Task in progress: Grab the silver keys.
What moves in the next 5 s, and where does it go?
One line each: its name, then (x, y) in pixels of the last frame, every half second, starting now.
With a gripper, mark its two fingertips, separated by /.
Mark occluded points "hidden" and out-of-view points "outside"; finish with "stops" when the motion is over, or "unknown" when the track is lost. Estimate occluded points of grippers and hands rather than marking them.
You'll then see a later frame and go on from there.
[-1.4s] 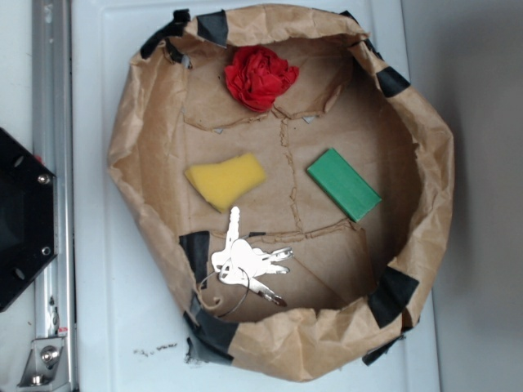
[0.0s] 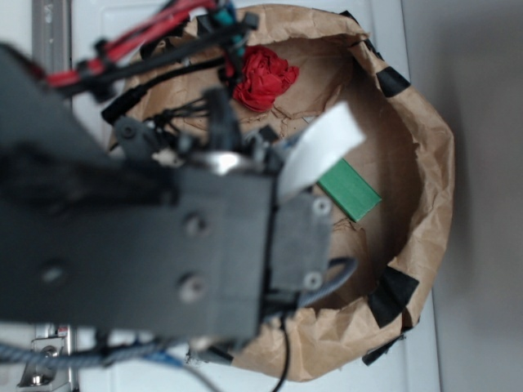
black robot gripper: (147, 225)/(237, 237) (165, 214)/(254, 225) (183, 204)/(270, 214) (201, 194)/(287, 202) (200, 206)/(290, 215) (194, 238)/(287, 250) (204, 255)/(273, 266) (215, 258)/(262, 266) (225, 262)/(251, 267) (228, 259)/(246, 263) (227, 252)/(244, 256)

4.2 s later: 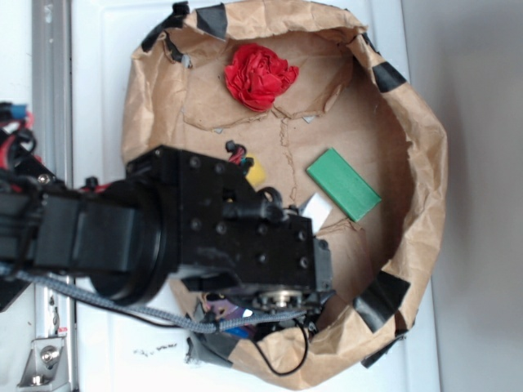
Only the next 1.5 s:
silver keys on a ring: (240, 269) (238, 264) (241, 241) (250, 190)
black robot gripper: (229, 263)/(247, 267) (228, 256)/(245, 260) (231, 231)/(248, 235) (241, 180)/(258, 185)

